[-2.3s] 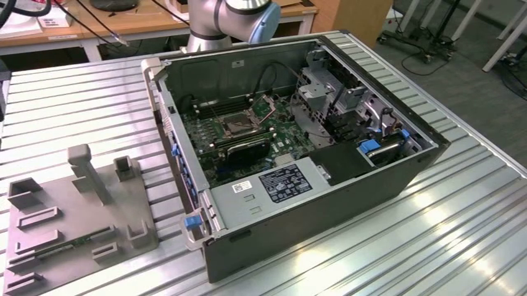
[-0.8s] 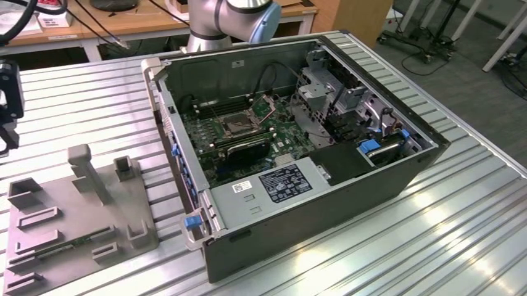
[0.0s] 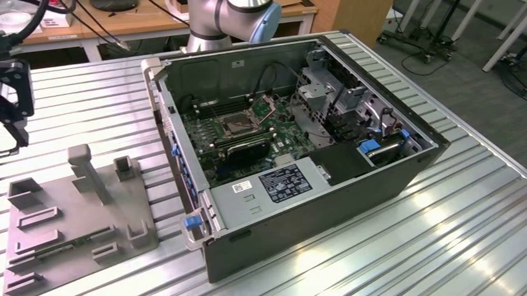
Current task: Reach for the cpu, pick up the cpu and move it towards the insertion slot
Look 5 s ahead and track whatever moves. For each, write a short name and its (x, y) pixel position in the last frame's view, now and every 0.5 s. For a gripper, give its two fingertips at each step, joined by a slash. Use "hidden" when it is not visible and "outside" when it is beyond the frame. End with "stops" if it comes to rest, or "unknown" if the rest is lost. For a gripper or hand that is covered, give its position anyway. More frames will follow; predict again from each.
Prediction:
square silver CPU: (0, 145) (3, 143) (5, 141) (8, 140) (14, 138) (21, 137) (26, 135) (31, 134) (36, 132) (42, 131) (47, 130)
black two-finger gripper: (0, 157)/(24, 145) (0, 156)/(29, 143) (0, 154)/(31, 142) (0, 152)/(34, 140) (0, 151)/(41, 138) (0, 149)/(47, 137) (3, 147)/(53, 136) (8, 146)/(58, 135) (14, 144)/(64, 134) (19, 143)/(69, 132) (25, 142)/(73, 131)

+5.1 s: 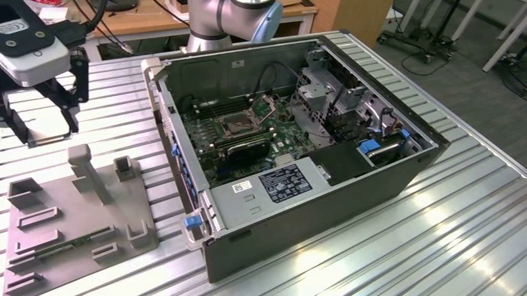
square silver CPU: (48, 130) (53, 129) (60, 127) (66, 126) (71, 124) (77, 123) (83, 122) (88, 121) (93, 120) (99, 119) (104, 118)
black two-finger gripper: (26, 141)/(74, 131) (32, 140)/(80, 129) (38, 139)/(85, 128) (44, 138)/(91, 127) (50, 136)/(96, 126) (56, 135)/(101, 125) (62, 134)/(106, 124) (68, 132)/(111, 123) (73, 131)/(116, 122) (79, 130)/(121, 121) (85, 128)/(127, 119)

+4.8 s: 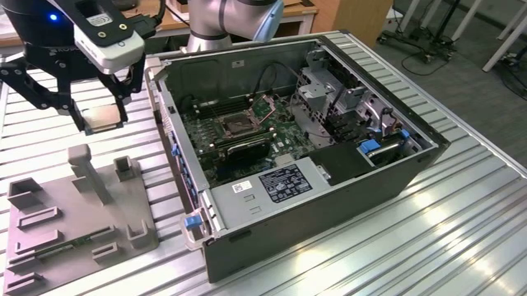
square silver CPU: (102, 118) (108, 117) (112, 116) (117, 114) (122, 113) (127, 113) (131, 112) (136, 111) (141, 110) (147, 109) (152, 108)
black two-finger gripper: (82, 129)/(124, 120) (88, 127)/(130, 118) (93, 126)/(134, 117) (98, 125)/(139, 116) (103, 124)/(143, 115) (108, 123)/(148, 114) (113, 122)/(152, 113) (118, 121)/(157, 112) (123, 120)/(162, 111) (129, 118)/(167, 110) (134, 117)/(172, 109)

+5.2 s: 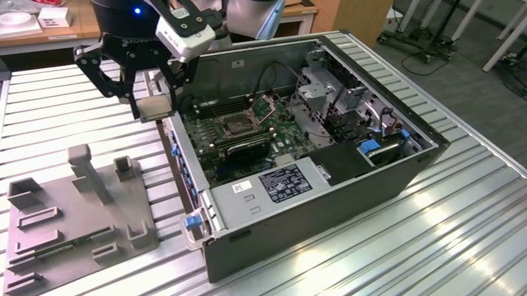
square silver CPU: (154, 108) (159, 106) (165, 105) (167, 104) (168, 104) (171, 103) (175, 103) (181, 101) (186, 100) (191, 99) (195, 98)
black two-finger gripper: (137, 117)/(174, 109) (142, 116)/(179, 107) (148, 115)/(184, 106) (149, 114)/(186, 106) (151, 114)/(187, 106) (154, 113)/(190, 105) (158, 112)/(194, 104) (165, 111)/(200, 102) (170, 109)/(205, 102) (175, 108)/(210, 101) (179, 107)/(213, 100)

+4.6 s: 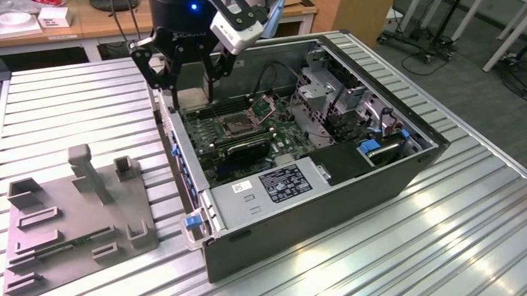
square silver CPU: (192, 99) (195, 98) (196, 98) (197, 98) (197, 98) (198, 97) (204, 95) (211, 94) (222, 91) (232, 89) (238, 87)
black two-finger gripper: (176, 108)/(211, 100) (179, 107)/(213, 100) (181, 107)/(214, 99) (181, 107)/(215, 99) (182, 107)/(215, 99) (183, 106)/(216, 99) (188, 105)/(221, 97) (196, 103)/(228, 95) (207, 100)/(238, 93) (217, 97)/(248, 90) (224, 95)/(254, 89)

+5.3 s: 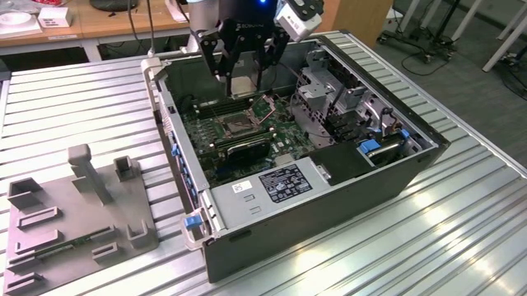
square silver CPU: (242, 86) (243, 86) (245, 86) (246, 85) (248, 85) (248, 82) (245, 76) (243, 72) (244, 69) (249, 67) (252, 66)
black two-finger gripper: (228, 95)/(258, 88) (229, 94)/(259, 88) (231, 94)/(260, 87) (232, 93)/(261, 87) (234, 93)/(262, 86) (235, 90)/(263, 83) (232, 83)/(259, 77) (231, 79)/(257, 74) (232, 76)/(258, 71) (237, 73)/(262, 68) (240, 72)/(265, 67)

